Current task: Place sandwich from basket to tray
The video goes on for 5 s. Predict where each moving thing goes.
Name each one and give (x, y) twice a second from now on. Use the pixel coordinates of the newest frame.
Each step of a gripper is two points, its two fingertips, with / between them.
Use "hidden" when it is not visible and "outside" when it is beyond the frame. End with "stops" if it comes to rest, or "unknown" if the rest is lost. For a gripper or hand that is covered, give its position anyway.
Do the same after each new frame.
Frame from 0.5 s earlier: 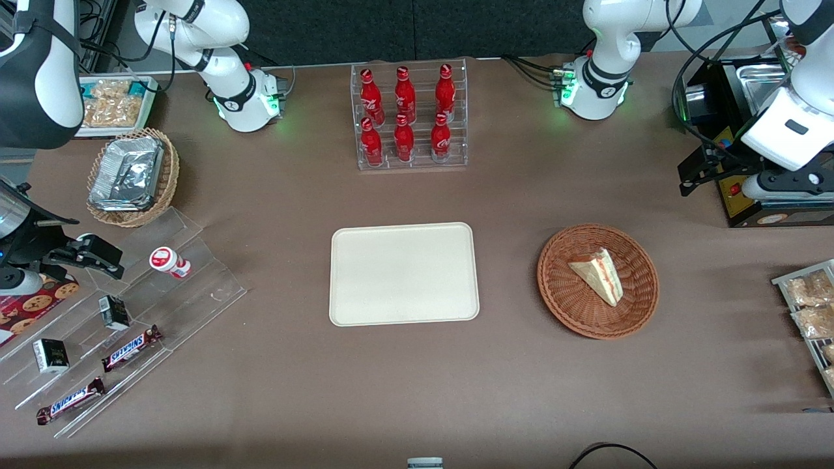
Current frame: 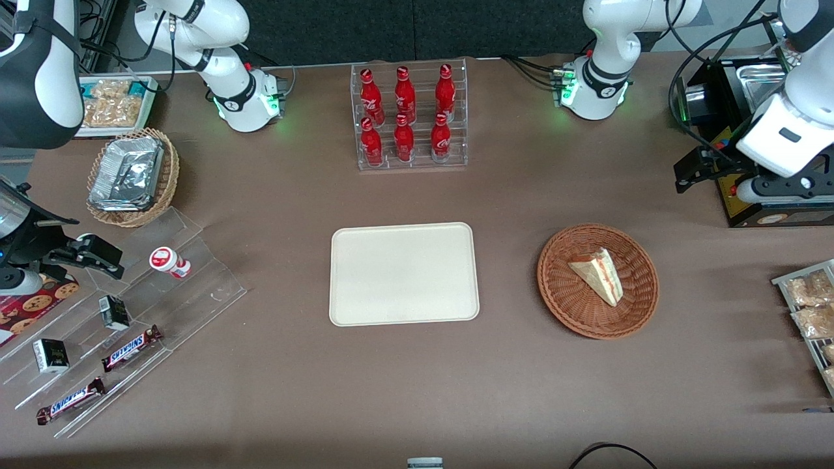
triangular sandwich: (598, 275) (599, 276) (599, 278) (596, 278) (582, 276) (568, 273) (518, 271) (420, 271) (408, 282) (405, 289) (404, 292)
gripper: (680, 189)/(735, 187) (642, 234)/(681, 214) (613, 250)/(644, 230) (588, 270)/(615, 249) (587, 270)/(603, 257) (595, 264)/(605, 257) (512, 242)/(520, 240) (412, 242)/(419, 242) (405, 259)/(411, 258) (396, 267)/(413, 264) (411, 259)/(451, 251)

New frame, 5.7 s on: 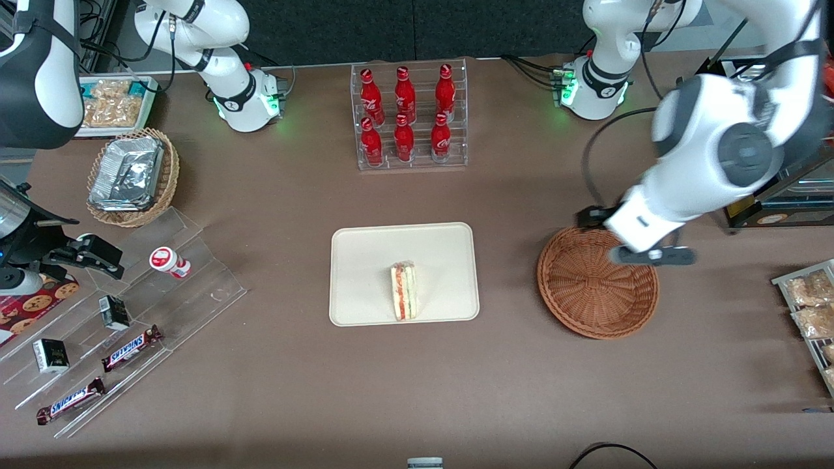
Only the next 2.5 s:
gripper: (582, 229)/(626, 230) (666, 203)/(712, 204) (681, 198)/(732, 199) (681, 186)/(735, 189) (677, 186)/(731, 190) (669, 183)/(726, 188)

